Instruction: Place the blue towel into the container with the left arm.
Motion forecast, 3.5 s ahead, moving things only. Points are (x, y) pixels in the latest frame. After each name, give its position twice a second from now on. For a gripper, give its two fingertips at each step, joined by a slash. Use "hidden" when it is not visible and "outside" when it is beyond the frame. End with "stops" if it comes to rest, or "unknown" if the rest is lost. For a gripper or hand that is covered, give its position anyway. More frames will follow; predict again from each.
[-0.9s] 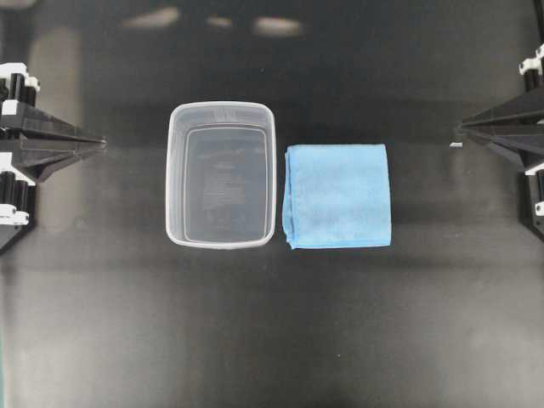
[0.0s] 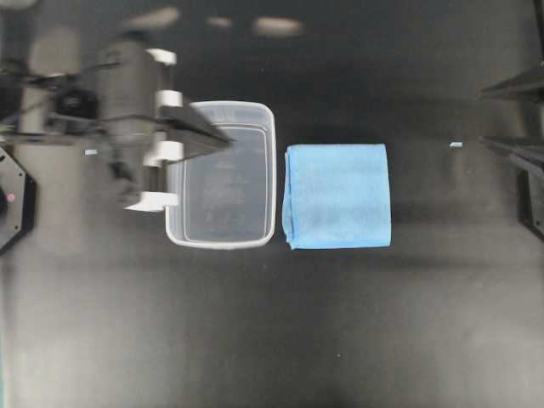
blue towel: (337, 196) (338, 196) (338, 196) (338, 196) (329, 175) (282, 160) (224, 156) (220, 156)
robot's left gripper: (224, 137)/(224, 144) (312, 120)/(315, 184) (346, 152)/(347, 207) (342, 170)/(343, 211) (360, 177)/(360, 186) (270, 141)/(270, 151) (225, 146)/(225, 155) (221, 139)/(221, 160)
robot's right gripper: (486, 146)/(482, 91) (499, 153)/(492, 83) (505, 151)/(497, 80) (508, 150)/(500, 78) (512, 148)/(504, 77) stops

